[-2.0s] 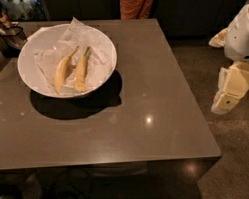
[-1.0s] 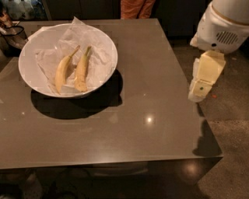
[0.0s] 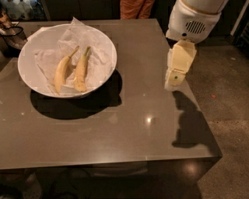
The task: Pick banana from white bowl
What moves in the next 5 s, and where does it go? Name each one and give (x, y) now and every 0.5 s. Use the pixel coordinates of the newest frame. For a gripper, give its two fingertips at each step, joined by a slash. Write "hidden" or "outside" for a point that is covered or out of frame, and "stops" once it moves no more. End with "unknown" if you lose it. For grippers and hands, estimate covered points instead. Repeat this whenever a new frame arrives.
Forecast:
robot gripper: (171, 89)/(167, 37) (149, 82)/(151, 29) (130, 76)/(133, 24) (114, 77)/(125, 24) (88, 75)/(110, 26) (67, 73)/(101, 29) (57, 72)/(96, 31) (48, 77)/(88, 44) (51, 79)/(87, 56) (65, 76)/(90, 64) (65, 75)/(89, 65)

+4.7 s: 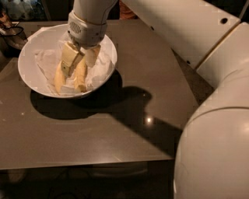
yellow banana with green stem: (81, 72) (81, 72) (81, 72) (81, 72) (81, 72) (81, 72) (81, 72) (81, 72) (79, 72) (77, 72) (75, 72)
robot gripper: (68, 75)/(90, 66) (64, 75)/(88, 65) (59, 74)/(85, 65) (57, 75)/(84, 66) (62, 78)/(86, 70) (67, 79)/(92, 72) (68, 79)/(93, 73) (66, 80)/(91, 74) (62, 82)/(88, 75) (66, 81)/(85, 75) (67, 81)/(82, 76)

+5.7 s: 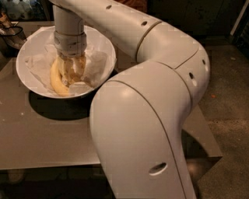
slender yellow banana: (57, 76) (57, 76) (57, 76) (53, 75) stops
robot gripper: (67, 82)/(80, 76) (67, 82)/(80, 76) (67, 82)/(80, 76) (51, 80)/(92, 68) (46, 79)/(96, 65) (51, 81)/(95, 69) (52, 81)/(95, 69) (56, 82)/(91, 72) (58, 82)/(88, 73) (59, 82)/(88, 73) (61, 82)/(85, 74)

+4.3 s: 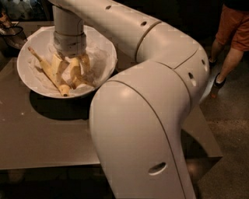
yellow banana with green stem: (77, 72) (76, 72) (75, 72) (74, 72) (72, 73) (69, 72) stops
slender yellow banana: (52, 74) (53, 74) (54, 73) (56, 72) (58, 72) (54, 73) stops
robot gripper: (58, 82)/(88, 73) (60, 82)/(86, 74) (62, 81)/(84, 74) (63, 79)/(82, 74) (64, 78)/(79, 75) (66, 71)/(75, 68) (57, 70)/(79, 63) (46, 69)/(86, 57) (45, 69)/(86, 57) (51, 70)/(82, 61) (53, 70)/(79, 62)

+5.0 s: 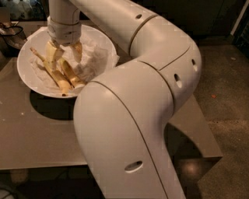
robot gripper: (53, 70)/(79, 62) (54, 70)/(80, 62) (58, 71)/(83, 63) (64, 72)/(86, 64) (66, 75)/(86, 68) (67, 78)/(86, 72) (68, 80)/(84, 76) (68, 81)/(82, 77) (68, 81)/(81, 77) (66, 80)/(80, 77) (61, 77)/(75, 73)

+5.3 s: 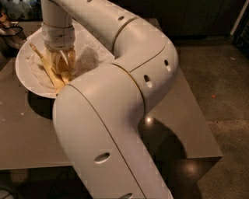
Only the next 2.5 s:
yellow banana with green stem: (63, 69) (63, 69) (62, 72) (57, 73) (52, 77) (47, 83)
robot gripper: (57, 73)/(71, 70) (56, 72)/(71, 70) (53, 70)/(69, 69) (48, 71)/(65, 70) (43, 73)/(61, 73) (37, 78)/(56, 77)

